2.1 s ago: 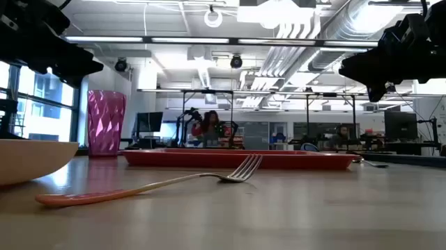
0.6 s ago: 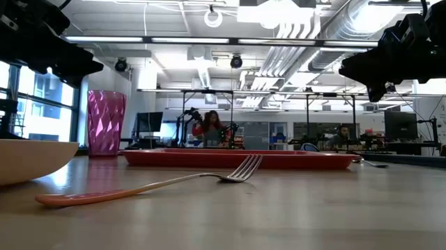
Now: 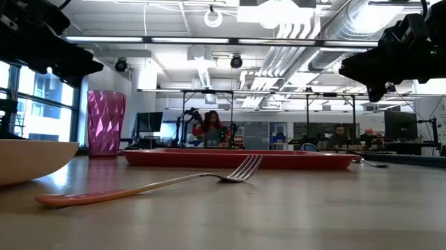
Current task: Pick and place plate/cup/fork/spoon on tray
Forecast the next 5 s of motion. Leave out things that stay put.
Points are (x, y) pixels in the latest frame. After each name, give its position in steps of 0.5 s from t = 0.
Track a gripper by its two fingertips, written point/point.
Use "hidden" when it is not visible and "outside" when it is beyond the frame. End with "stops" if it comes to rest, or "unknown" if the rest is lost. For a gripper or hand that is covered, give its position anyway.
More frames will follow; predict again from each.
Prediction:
robot's left gripper: (102, 67)/(93, 59) (103, 68)/(94, 59) (107, 73)/(105, 59) (112, 48)/(108, 32) (114, 30)/(111, 14) (114, 5)/outside (127, 1)/outside (147, 16)/(153, 11) (143, 47)/(149, 44) (124, 75)/(132, 73) (118, 84)/(126, 83)
robot's right gripper: (342, 65)/(339, 73) (342, 65)/(339, 73) (342, 65)/(339, 73) (342, 65)/(339, 73) (342, 64)/(339, 73) (339, 66)/(338, 75) (338, 64)/(337, 73) (339, 50)/(338, 60) (339, 50)/(338, 60) (339, 53)/(338, 63) (339, 54)/(338, 64)

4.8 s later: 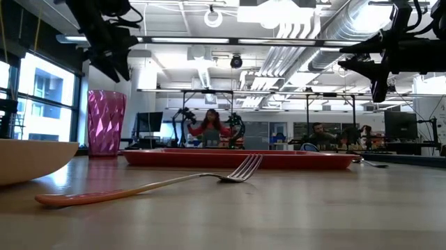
pink faceted cup: (106, 123) (106, 123) (106, 123) (106, 123) (107, 122) (112, 120) (117, 118) (132, 108) (160, 88) (178, 82) (177, 102)
robot's left gripper: (120, 82)/(128, 80) (121, 84)/(125, 84) (100, 90)/(106, 91) (95, 90)/(104, 91) (91, 98)/(101, 99) (94, 102)/(98, 103) (97, 101)/(97, 101) (125, 85)/(125, 85) (155, 61)/(155, 61) (160, 69)/(160, 69) (165, 87)/(165, 87)
robot's right gripper: (339, 53)/(338, 63) (339, 56)/(338, 67) (338, 61)/(338, 71) stops

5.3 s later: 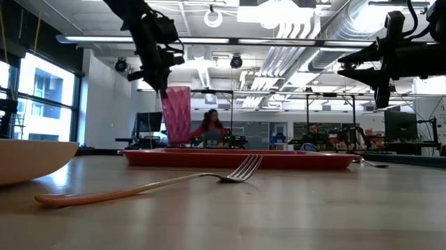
pink faceted cup: (176, 115) (176, 124) (176, 127) stops
robot's left gripper: (165, 98)/(165, 98) (165, 108)/(165, 108) (163, 109)/(166, 109) (166, 109)/(171, 108) (167, 103)/(173, 101) (163, 78)/(169, 76) (157, 53)/(161, 50) stops
robot's right gripper: (338, 63)/(338, 73) (338, 63)/(337, 72) (338, 70)/(338, 79) (338, 70)/(338, 79) (338, 70)/(338, 79) (339, 55)/(338, 65) (350, 24)/(349, 34) (349, 52)/(355, 58) (356, 91)/(366, 94) (369, 122)/(381, 124) (361, 135)/(372, 137)

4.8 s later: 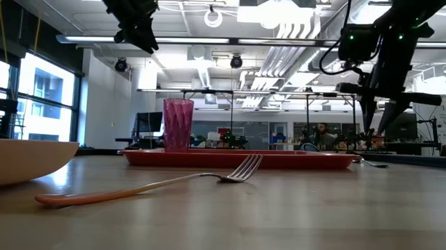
metal spoon: (365, 162) (365, 162) (365, 162) (366, 162) (358, 155) (334, 129) (307, 89) (308, 108) (308, 140) (309, 149) (309, 152)
robot's right gripper: (366, 132)/(377, 134) (361, 148)/(371, 149) (358, 161)/(368, 161) (362, 165)/(364, 165) (357, 161)/(357, 161) (322, 125)/(322, 125) (300, 90)/(300, 90) (307, 112)/(307, 112) (307, 143)/(307, 143) (309, 154)/(309, 154) (311, 161)/(311, 161)

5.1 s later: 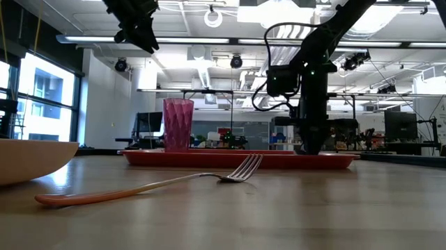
robot's left gripper: (154, 53)/(158, 50) (154, 53)/(158, 50) (152, 54)/(156, 51) (147, 55)/(149, 50) (127, 46)/(126, 38) (112, 32)/(108, 22) (94, 51)/(88, 41) (66, 94)/(58, 87) (58, 121)/(50, 115) (35, 143)/(23, 139) (22, 162)/(14, 160)
robot's right gripper: (310, 161)/(311, 161) (307, 159)/(313, 160) (301, 141)/(307, 142) (288, 93)/(293, 96) (292, 69)/(296, 72) (291, 65)/(295, 69) stops

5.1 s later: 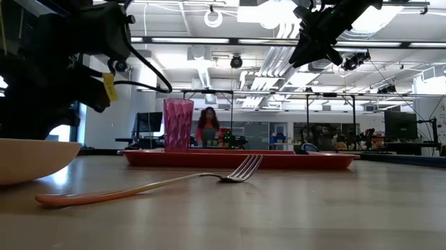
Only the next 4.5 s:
beige plate: (9, 161) (47, 159) (131, 124) (201, 108) (234, 120) (231, 132) (227, 144) (227, 146) stops
orange-handled fork: (151, 185) (161, 188) (165, 190) stops
robot's left gripper: (20, 162)/(15, 161) (22, 150)/(22, 149) (91, 115)/(91, 115) (156, 104)/(156, 104) (177, 127)/(177, 127) (179, 140)/(179, 140) (177, 148)/(177, 148) (179, 147)/(179, 146) (178, 148)/(179, 148) (178, 148)/(182, 146)

